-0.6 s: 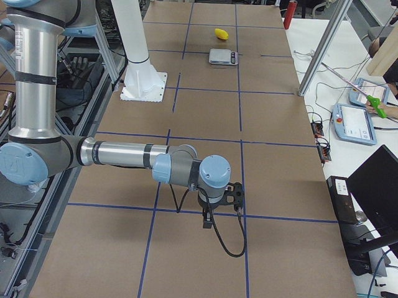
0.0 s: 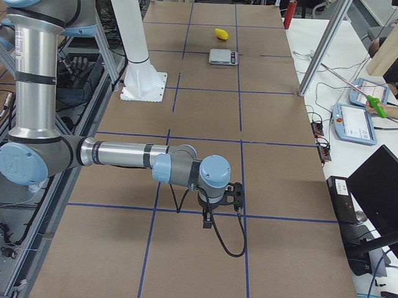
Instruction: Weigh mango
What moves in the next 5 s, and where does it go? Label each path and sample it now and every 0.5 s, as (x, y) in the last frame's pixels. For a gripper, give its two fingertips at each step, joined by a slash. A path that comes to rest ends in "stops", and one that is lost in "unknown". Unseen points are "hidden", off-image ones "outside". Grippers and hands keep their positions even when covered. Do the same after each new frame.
yellow mango: (221, 34) (221, 34) (221, 34) (221, 34) (221, 34) (221, 34) hidden hidden hidden hidden (220, 17)
right gripper: outside outside (225, 21)/(228, 16) (224, 26)/(226, 22) (222, 31)/(224, 26) (220, 36)/(223, 31) outside outside outside outside (217, 22)/(218, 16)

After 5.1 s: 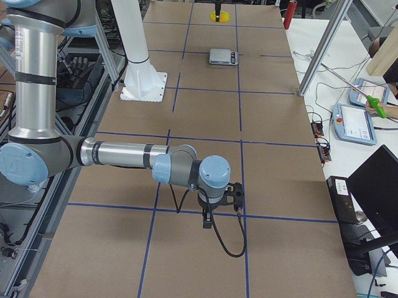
yellow mango: (220, 17) (221, 28) (223, 39) (225, 49) stops
right gripper: (217, 22)/(218, 16) (219, 33)/(220, 27) (221, 44)/(222, 38) (223, 54)/(224, 48) (223, 54)/(224, 48) (223, 52)/(224, 46) (225, 28)/(225, 23) (225, 11)/(225, 6) outside outside outside

